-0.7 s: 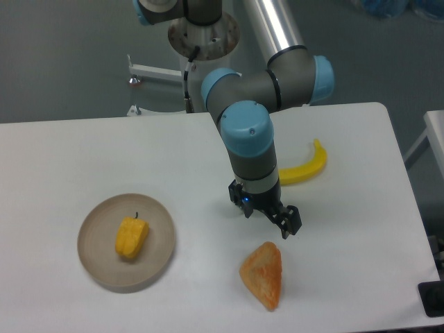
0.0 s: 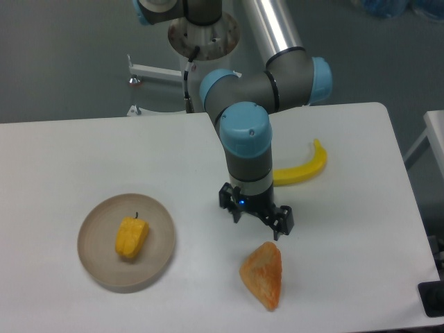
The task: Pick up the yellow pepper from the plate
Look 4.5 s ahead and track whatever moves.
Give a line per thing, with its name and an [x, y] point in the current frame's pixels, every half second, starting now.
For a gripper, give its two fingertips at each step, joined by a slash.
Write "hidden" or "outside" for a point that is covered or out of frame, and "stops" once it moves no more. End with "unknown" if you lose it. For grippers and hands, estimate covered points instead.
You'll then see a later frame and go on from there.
yellow pepper: [132, 237] [132, 237] [132, 237] [132, 237] [132, 237] [132, 237] [131, 238] [136, 238] [193, 233] [262, 230]
gripper: [279, 237]/[244, 219] [225, 230]/[183, 231] [169, 222]/[129, 217] [158, 226]/[121, 215] [154, 227]/[118, 216] [148, 230]/[113, 219] [145, 231]/[119, 223] [141, 232]/[125, 226] [204, 225]/[187, 218] [281, 223]/[265, 215]

